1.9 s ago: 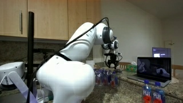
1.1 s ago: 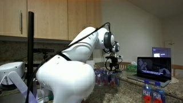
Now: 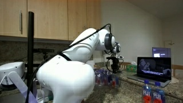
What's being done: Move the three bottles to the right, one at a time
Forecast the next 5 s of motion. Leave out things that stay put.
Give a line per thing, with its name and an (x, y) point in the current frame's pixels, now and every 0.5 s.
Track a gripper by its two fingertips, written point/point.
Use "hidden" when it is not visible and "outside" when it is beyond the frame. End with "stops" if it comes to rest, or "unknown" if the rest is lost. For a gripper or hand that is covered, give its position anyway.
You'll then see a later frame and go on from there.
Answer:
Fiji water bottle with blue cap: (115, 80) (120, 81) (130, 83) (132, 84) (134, 85) (137, 86) (138, 87) (139, 88) stops
gripper: (115, 74)/(114, 73) (121, 73)/(118, 72) (131, 74)/(128, 73) (134, 76)/(131, 75) (136, 77)/(132, 76) (138, 78)/(135, 78) (140, 78)/(137, 77) (141, 80)/(137, 79) (141, 80)/(137, 79) (143, 80)/(136, 78) (145, 76)/(135, 74)

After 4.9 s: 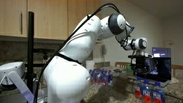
gripper: (144, 77)/(135, 75) (145, 74)/(135, 72) (148, 75)/(136, 72) (147, 77)/(135, 74) (149, 81)/(137, 78) (149, 83)/(139, 81) (147, 82)/(142, 82) (148, 82)/(143, 82) (148, 82)/(144, 82) (148, 82)/(144, 81) (150, 82)/(143, 81)

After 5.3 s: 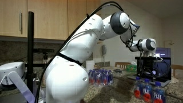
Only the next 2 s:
gripper: (152, 82)/(141, 79) (152, 77)/(140, 74) (138, 66)/(128, 65) (121, 68)/(113, 67) (116, 72)/(109, 70)

